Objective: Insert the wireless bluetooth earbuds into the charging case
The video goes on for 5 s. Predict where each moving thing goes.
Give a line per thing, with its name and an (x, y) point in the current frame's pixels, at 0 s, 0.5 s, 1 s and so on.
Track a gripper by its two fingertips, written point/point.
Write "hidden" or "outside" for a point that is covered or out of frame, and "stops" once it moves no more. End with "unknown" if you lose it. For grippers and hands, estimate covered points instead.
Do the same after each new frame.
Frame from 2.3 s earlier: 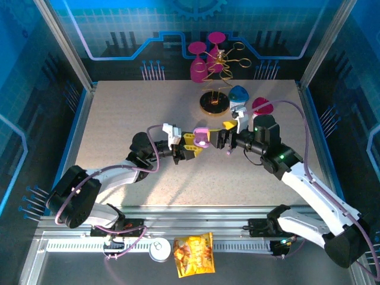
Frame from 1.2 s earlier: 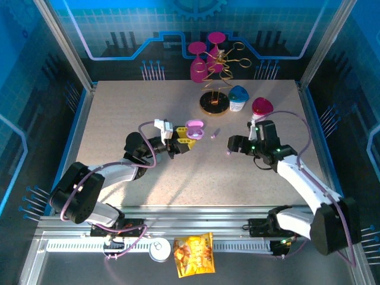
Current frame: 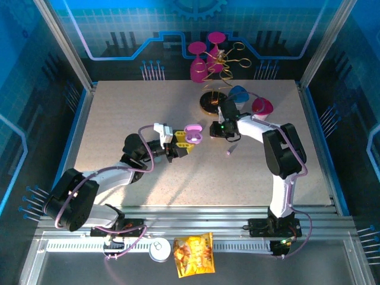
robot's right gripper: (212, 133)/(217, 134) (213, 134)/(217, 135) (214, 134)/(215, 134) (227, 134)/(227, 134) (234, 139)/(234, 139) (236, 136)/(236, 136) (231, 136)/(231, 136) (227, 131)/(227, 131) (206, 128)/(206, 128) (198, 131)/(198, 131) (198, 129)/(198, 129)

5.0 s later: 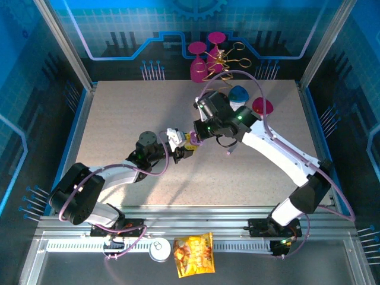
robot's right gripper: (198, 129)/(198, 129) (198, 132)/(198, 132) (197, 139)/(204, 135) (215, 150)/(228, 147) (224, 183)/(234, 184) (217, 193)/(223, 193) (217, 194)/(222, 195) (216, 193)/(222, 194) (217, 192)/(220, 192) (217, 186)/(218, 186) (205, 144)/(205, 144)

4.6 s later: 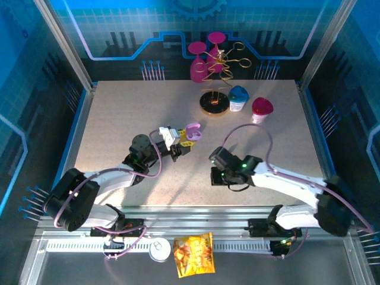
robot's right gripper: (215, 178)/(216, 178) (200, 139)/(201, 139) (188, 133)/(188, 133) (189, 132)/(190, 132) (188, 132)/(194, 130) (216, 122)/(225, 121) (228, 143)/(233, 144) (228, 150)/(231, 150) (227, 152)/(229, 152) (219, 154)/(224, 154) (224, 146)/(230, 146)

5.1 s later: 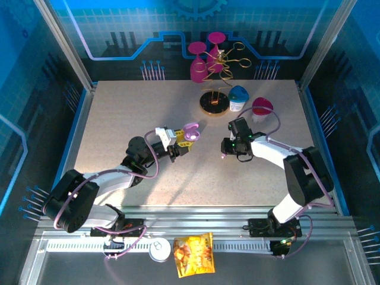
purple earbud: (223, 156) (226, 158) (227, 159) hidden hidden (217, 159) (217, 159) (217, 159) hidden (217, 164) (216, 165)
robot's right gripper: (224, 148)/(229, 149) (224, 154)/(227, 154) (222, 154)/(229, 155) (225, 158)/(232, 159) (219, 157)/(225, 158) (219, 151)/(227, 151) (211, 149)/(220, 149) (208, 151)/(216, 150) (213, 165)/(219, 165) (212, 159)/(219, 158) (211, 161)/(216, 161)

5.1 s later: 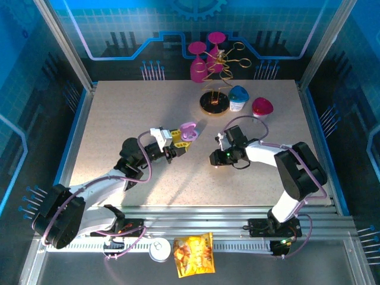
purple earbud: (216, 166) (216, 168) (216, 170) (217, 171) (217, 171) (217, 171) (217, 172) hidden hidden (197, 138) (196, 137)
robot's right gripper: (211, 162)/(216, 161) (214, 163)/(215, 163) (215, 165)/(217, 165) (215, 166)/(218, 166) (215, 167)/(218, 167) (216, 168)/(219, 168) (216, 168)/(218, 168) (220, 161)/(222, 160) (209, 136)/(211, 135) (200, 135)/(201, 134) (198, 133)/(200, 132)

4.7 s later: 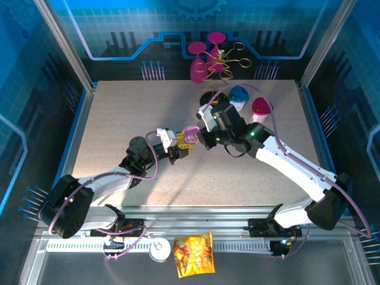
purple earbud charging case: (192, 135) (192, 135) (192, 135) (192, 135) (192, 136) (192, 137) (193, 140) (192, 138) (194, 137) (208, 140) (223, 143)
robot's left gripper: (190, 138)/(193, 144) (190, 137)/(193, 144) (190, 137)/(193, 143) (190, 138)/(193, 144) (190, 137)/(193, 143) (192, 140)/(194, 147) (190, 140)/(193, 146) (190, 137)/(193, 144) (189, 136)/(192, 142) (184, 129)/(194, 150) (169, 136)/(184, 152)
robot's right gripper: (199, 134)/(201, 133) (198, 133)/(199, 132) (197, 132)/(198, 131) (195, 137)/(199, 133) (196, 134)/(205, 128) (200, 125)/(210, 122) (195, 139)/(204, 135) (193, 140)/(201, 142) (192, 139)/(193, 141) (199, 136)/(201, 137) (223, 143)/(226, 145)

